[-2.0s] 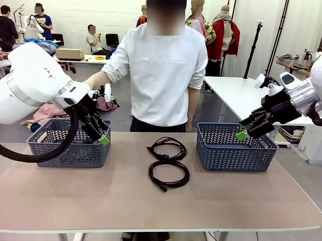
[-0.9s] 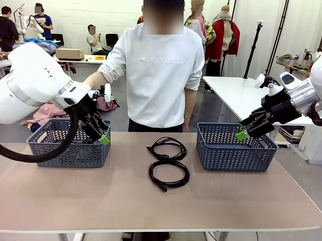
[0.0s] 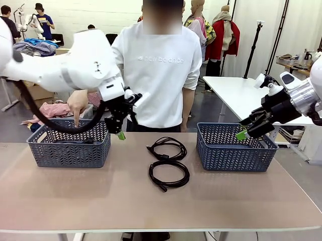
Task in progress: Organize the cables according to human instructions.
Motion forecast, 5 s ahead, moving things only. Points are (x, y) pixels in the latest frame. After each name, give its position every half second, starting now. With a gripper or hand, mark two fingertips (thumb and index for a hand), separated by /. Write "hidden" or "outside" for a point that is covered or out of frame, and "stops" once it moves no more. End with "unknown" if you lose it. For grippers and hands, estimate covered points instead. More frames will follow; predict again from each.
robot's left gripper: (123, 138)/(135, 124) (133, 151)/(150, 141) (143, 163)/(162, 154) (144, 163)/(162, 155) (144, 166)/(163, 157) (146, 178)/(165, 171) (145, 180)/(164, 173) (143, 181)/(162, 173) (143, 182)/(159, 176) (146, 183)/(155, 179) (151, 181)/(153, 180)

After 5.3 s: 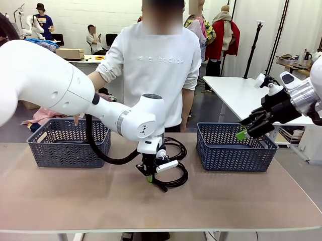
thick coiled black cable: (169, 175) (170, 176) (166, 168) (141, 135) (117, 121) (111, 119) (110, 119) (98, 122) (87, 125) (85, 139) (83, 144)
hand on the left: (81, 112)/(76, 126) (82, 107)/(78, 119) (116, 114)/(112, 123) (127, 124)/(125, 131) (125, 124)/(124, 130) stops
robot's left gripper: (152, 181)/(153, 181) (151, 181)/(154, 180) (145, 173)/(148, 172) (121, 143)/(124, 141) (98, 131)/(100, 130) (92, 130)/(95, 128) (93, 131)/(95, 129) (74, 132)/(76, 130) (73, 137)/(75, 135) (70, 138)/(77, 131) (65, 135)/(76, 125)

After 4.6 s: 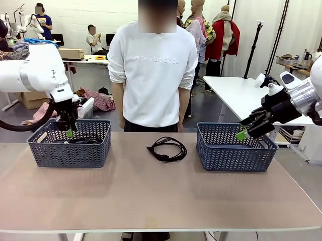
hand on the left: (123, 123)/(123, 129) (124, 122)/(123, 128) (124, 122)/(124, 128) (125, 122)/(124, 128) (125, 121)/(124, 127) (125, 122)/(124, 128) (125, 123)/(124, 129) (103, 116)/(101, 125) (82, 110)/(78, 122) (81, 112)/(77, 125) (81, 112)/(77, 125)
hand on the right: (178, 131)/(180, 136) (178, 130)/(180, 136) (178, 129)/(180, 135) (179, 129)/(180, 135) (179, 129)/(180, 134) (179, 129)/(180, 134) (179, 129)/(180, 135) (181, 130)/(182, 135) (183, 130)/(184, 136) (185, 131)/(187, 136) (185, 132)/(187, 137)
robot's left gripper: (69, 137)/(76, 129) (65, 135)/(75, 125) (64, 135)/(74, 124) (68, 134)/(78, 123) (89, 131)/(95, 120) (101, 139)/(103, 124) (108, 141)/(110, 126) stops

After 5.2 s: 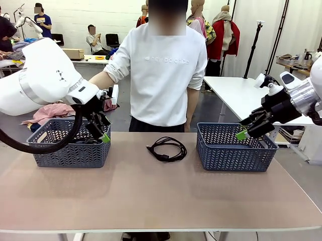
hand on the right: (185, 132)/(187, 137) (181, 131)/(183, 136) stops
robot's left gripper: (107, 141)/(109, 125) (116, 133)/(121, 117) (135, 132)/(146, 119) (145, 139)/(158, 129) (145, 139)/(159, 130) (146, 141)/(159, 132) (150, 150)/(164, 141) (150, 155)/(165, 147) (150, 158)/(164, 151) (150, 160)/(162, 155) (153, 160)/(157, 158)

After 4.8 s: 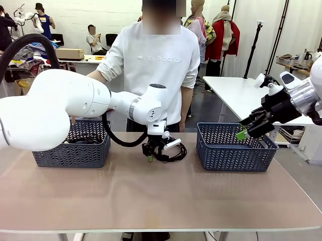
thin coiled black cable: (168, 149) (168, 150) (168, 150) (161, 128) (132, 116) (102, 121) (93, 123) (90, 124) (86, 132) (85, 136) (86, 138)
hand on the left: (78, 112)/(73, 125) (78, 112)/(73, 125) (78, 112)/(73, 124) (82, 107)/(76, 120) (112, 115)/(109, 123) (124, 122)/(123, 128) (126, 121)/(126, 127) outside outside outside outside
robot's left gripper: (152, 161)/(159, 157) (155, 159)/(155, 158) (154, 159)/(156, 158) (150, 138)/(151, 137) (121, 127)/(122, 126) (87, 133)/(88, 132) (81, 135)/(82, 133) (81, 135)/(82, 133) (77, 140)/(79, 137) (75, 138)/(78, 130) (75, 138)/(79, 127)

